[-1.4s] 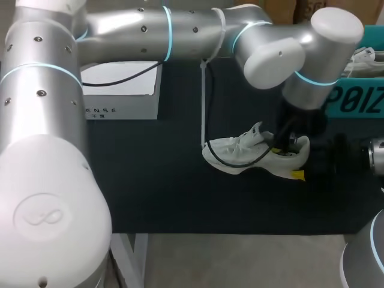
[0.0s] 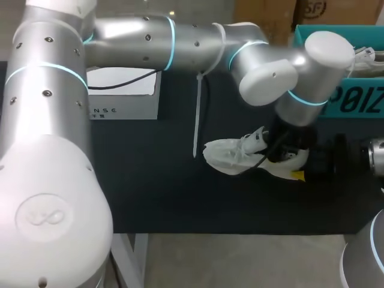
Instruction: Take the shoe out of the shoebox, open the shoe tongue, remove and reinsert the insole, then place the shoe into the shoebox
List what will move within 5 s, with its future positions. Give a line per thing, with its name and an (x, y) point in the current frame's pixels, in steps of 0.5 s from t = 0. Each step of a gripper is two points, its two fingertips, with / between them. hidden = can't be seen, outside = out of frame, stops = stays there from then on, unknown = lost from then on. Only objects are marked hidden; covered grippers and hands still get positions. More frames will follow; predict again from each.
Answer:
blue and black insole: hidden hidden hidden hidden hidden hidden hidden hidden (302, 147) (351, 117) (362, 92)
robot's left gripper: (266, 156)/(266, 164) (267, 163)/(266, 164) (270, 160)/(270, 160) (275, 154)/(274, 154) (281, 147)/(281, 148) (281, 147)/(281, 147) (289, 145)/(289, 145) (295, 143)/(295, 143) (306, 142)/(306, 142) (364, 112)/(364, 113) (366, 86)/(366, 86)

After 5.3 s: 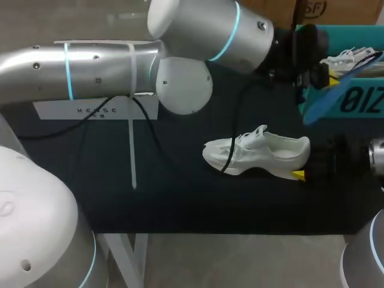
blue and black insole: (342, 89) (312, 79) (299, 63) (280, 51) (258, 51) (246, 54) (238, 55) (230, 56) (225, 58) stops
robot's left gripper: (336, 83)/(336, 84) (303, 73)/(303, 74) (288, 58)/(288, 58) (269, 38)/(269, 38) (239, 49)/(238, 49) (237, 48)/(236, 49) (224, 49)/(223, 50) (214, 42)/(214, 42) (211, 47)/(211, 47) stops
robot's right gripper: (292, 174)/(293, 154) (292, 174)/(293, 154) (292, 174)/(293, 154) (292, 174)/(293, 154) (292, 174)/(293, 154) (292, 174)/(293, 154) (292, 174)/(293, 154) (292, 174)/(293, 154) (292, 175)/(293, 153) (307, 172)/(309, 149) (329, 161)/(331, 135)

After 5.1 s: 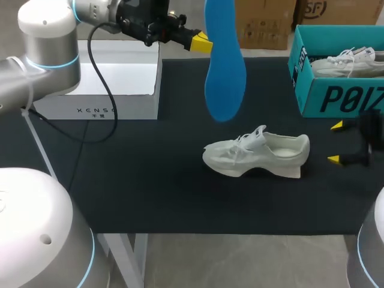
robot's left gripper: (211, 47)/(211, 47) (211, 47)/(211, 47) (211, 47)/(211, 47) (211, 47)/(211, 47) (211, 47)/(211, 47) (214, 41)/(214, 41) (208, 38)/(208, 38) stops
robot's right gripper: (330, 159)/(332, 133) (339, 153)/(339, 124) (348, 147)/(343, 120) (336, 152)/(332, 124) (326, 151)/(322, 123) (326, 151)/(322, 123) (326, 151)/(322, 123) (312, 149)/(309, 123) (298, 147)/(297, 124) (292, 148)/(292, 125) (283, 155)/(283, 133)

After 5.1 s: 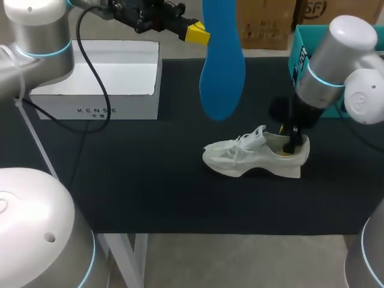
white sneaker: (258, 154) (259, 156) (263, 154) (268, 149) (274, 141) (282, 131) (287, 130) (287, 142) (287, 152) (281, 155) (281, 155)
robot's right gripper: (283, 155)/(283, 136) (283, 147)/(283, 144) (289, 137)/(289, 136) (290, 136)/(290, 134) (307, 139)/(308, 137) (307, 142)/(308, 142) (316, 140)/(318, 140) (313, 158)/(315, 158) (308, 170)/(310, 170) (298, 172)/(304, 173) (298, 149)/(324, 153)

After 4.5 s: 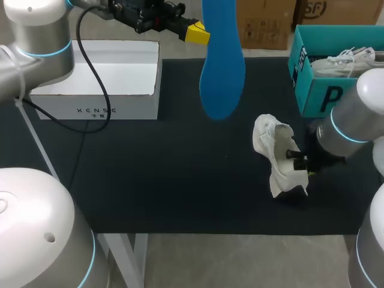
robot's right gripper: (298, 172)/(304, 173) (298, 149)/(324, 153) (306, 144)/(332, 151) (323, 123)/(339, 141) (330, 114)/(340, 138) (327, 111)/(331, 139) (296, 125)/(301, 150) (299, 121)/(302, 148) (285, 121)/(284, 150) (264, 112)/(265, 141) (265, 112)/(265, 141)

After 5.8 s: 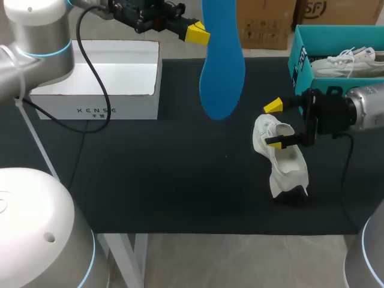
blue and black insole: (221, 56) (265, 55) (265, 98) (276, 137) (283, 152) (280, 149) (281, 145) (285, 139) (283, 141) (280, 149) (277, 155)
robot's left gripper: (208, 39)/(208, 39) (253, 48)/(253, 48) (253, 92)/(253, 92) (265, 134)/(265, 135) (273, 145)/(272, 145) (261, 144)/(261, 144) (266, 140)/(266, 140) (269, 133)/(269, 133) (270, 129)/(270, 129) (262, 106)/(244, 127) (237, 60)/(209, 91)
robot's right gripper: (265, 112)/(265, 141) (265, 112)/(265, 141) (265, 112)/(265, 141) (265, 112)/(265, 141) (265, 112)/(265, 141) (265, 112)/(265, 141) (265, 113)/(265, 140) (265, 124)/(265, 130) stops

